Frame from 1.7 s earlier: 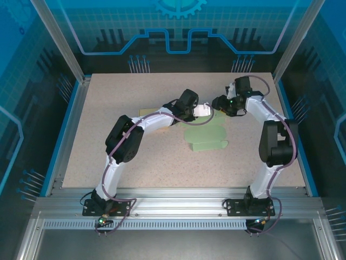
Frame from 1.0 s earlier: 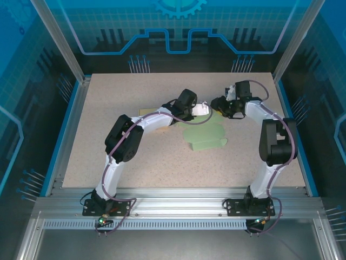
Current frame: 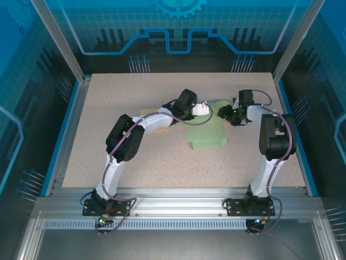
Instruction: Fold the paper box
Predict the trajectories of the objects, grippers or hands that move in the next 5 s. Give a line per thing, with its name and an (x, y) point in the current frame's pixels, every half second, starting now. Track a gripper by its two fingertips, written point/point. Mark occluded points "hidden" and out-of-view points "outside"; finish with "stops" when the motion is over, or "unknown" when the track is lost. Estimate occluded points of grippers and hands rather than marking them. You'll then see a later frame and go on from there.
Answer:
robot's right gripper: (219, 116)/(225, 120) (215, 115)/(222, 119) (216, 112)/(223, 117) (214, 114)/(221, 119) (212, 110)/(216, 113) (209, 112)/(212, 114) (207, 115)/(211, 118) (216, 116)/(221, 120) (231, 96)/(236, 100) (221, 99)/(225, 103) (218, 106)/(223, 109)

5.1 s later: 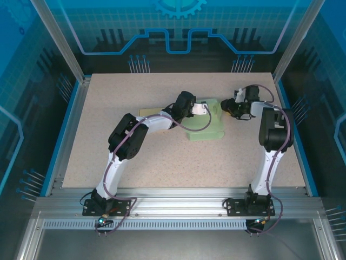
green paper box: (202, 119) (202, 119) (201, 119) (200, 119) (200, 119) (199, 118) (197, 118) (195, 118) (195, 119) (195, 128) (195, 132)
robot's left gripper: (194, 100)/(194, 105) (194, 100)/(194, 105) (194, 100)/(193, 105) (194, 100)/(193, 105) (194, 100)/(192, 105) (193, 101)/(192, 105) (193, 100)/(192, 106) (192, 100)/(193, 117) (158, 86)/(177, 91) (161, 107)/(175, 104) (165, 117)/(178, 114)
robot's right gripper: (219, 107)/(223, 111) (221, 112)/(226, 115) (220, 113)/(225, 116) (216, 112)/(222, 115) (212, 113)/(219, 114) (210, 110)/(217, 111) (211, 108)/(214, 108) (210, 108)/(210, 108) (213, 108)/(214, 108) (214, 119)/(214, 119) (216, 121)/(216, 121)

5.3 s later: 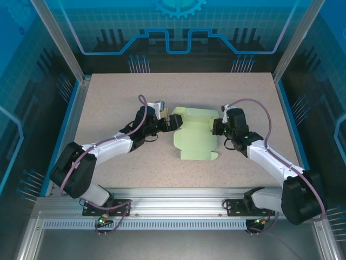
green paper box: (196, 132) (194, 134) (195, 137) (194, 137) (193, 136) (193, 136) (192, 137) (192, 139) (192, 141) (192, 144) (192, 146)
robot's left gripper: (167, 121)/(181, 119) (173, 117)/(187, 115) (157, 129)/(172, 126) (169, 137)/(181, 134) (176, 135)/(186, 133) (176, 127)/(186, 127) (185, 125)/(193, 125) (179, 127)/(187, 131) (136, 118)/(152, 119) (154, 123)/(162, 124) (161, 128)/(168, 129)
robot's right gripper: (216, 122)/(216, 122) (214, 124)/(214, 124) (215, 127)/(216, 127) (214, 127)/(214, 127) (215, 126)/(215, 126) (215, 127)/(215, 127) (213, 128)/(213, 128) (213, 128)/(213, 128) (212, 130)/(212, 130) (209, 131)/(210, 131) (209, 135)/(209, 135)

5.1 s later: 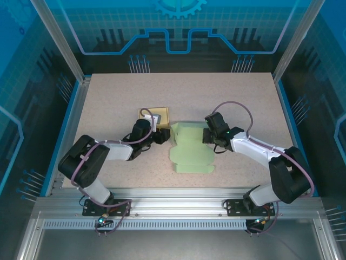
green paper box: (192, 146) (191, 146) (190, 145) (188, 143) (185, 143) (183, 142) (179, 141) (177, 141) (177, 141) (179, 140) (180, 139)
robot's left gripper: (162, 129)/(169, 131) (169, 133)/(176, 135) (170, 137)/(173, 139) (171, 134)/(175, 136) (171, 130)/(175, 133) (170, 128)/(174, 131) (167, 124)/(170, 124) (166, 124)/(167, 124) (164, 125)/(165, 125) stops
robot's right gripper: (208, 135)/(209, 135) (207, 133)/(207, 133) (206, 133)/(206, 133) (203, 132)/(204, 132) (202, 132)/(202, 132) (200, 133)/(201, 133) (197, 135)/(198, 135) (196, 135)/(196, 135) (194, 127)/(195, 127) stops

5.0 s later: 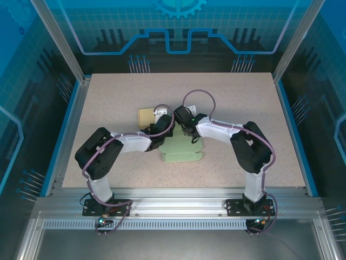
green paper box: (180, 139) (180, 136) (185, 136) (190, 140) (193, 139) (193, 135) (192, 135) (189, 138) (186, 141) (187, 141) (207, 144)
robot's left gripper: (163, 124)/(164, 124) (163, 122)/(164, 121) (165, 122)/(169, 121) (172, 127)/(177, 127) (172, 130)/(174, 130) (173, 129)/(175, 129) (168, 128)/(179, 129) (161, 118)/(169, 117) (160, 129)/(162, 129) (160, 140)/(162, 140) (186, 155)/(189, 156)
robot's right gripper: (195, 125)/(196, 125) (196, 123)/(197, 123) (199, 124)/(199, 124) (204, 132)/(204, 131) (204, 132)/(205, 131) (205, 130)/(206, 130) (203, 130)/(204, 129) (199, 135)/(202, 132) (188, 128)/(197, 121) (197, 111)/(210, 105) (228, 126)/(244, 127)

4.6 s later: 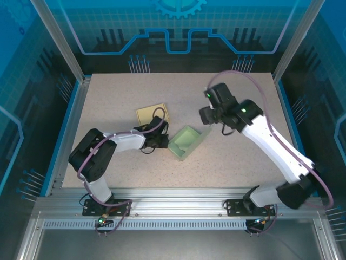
green paper box: (187, 141) (212, 144) (213, 145) (210, 138) (205, 130) (199, 127) (193, 124) (189, 122) (189, 121) (185, 118) (186, 121)
robot's left gripper: (163, 142)/(165, 142) (186, 155)/(190, 157) (193, 124)/(200, 131) (193, 137)/(198, 143) (189, 134)/(190, 135) (173, 134)/(174, 134) (172, 134)/(173, 134) (172, 134)/(173, 135) (172, 135)/(173, 135) (165, 132)/(169, 133) (159, 130)/(170, 131)
robot's right gripper: (205, 114)/(220, 109) (230, 125)/(246, 127) (230, 123)/(253, 127) (231, 123)/(253, 126) (229, 123)/(251, 127) (214, 135)/(233, 139) (202, 137)/(213, 141) (198, 135)/(203, 136) (203, 135)/(204, 136) (199, 131)/(200, 131) (201, 134)/(202, 133)

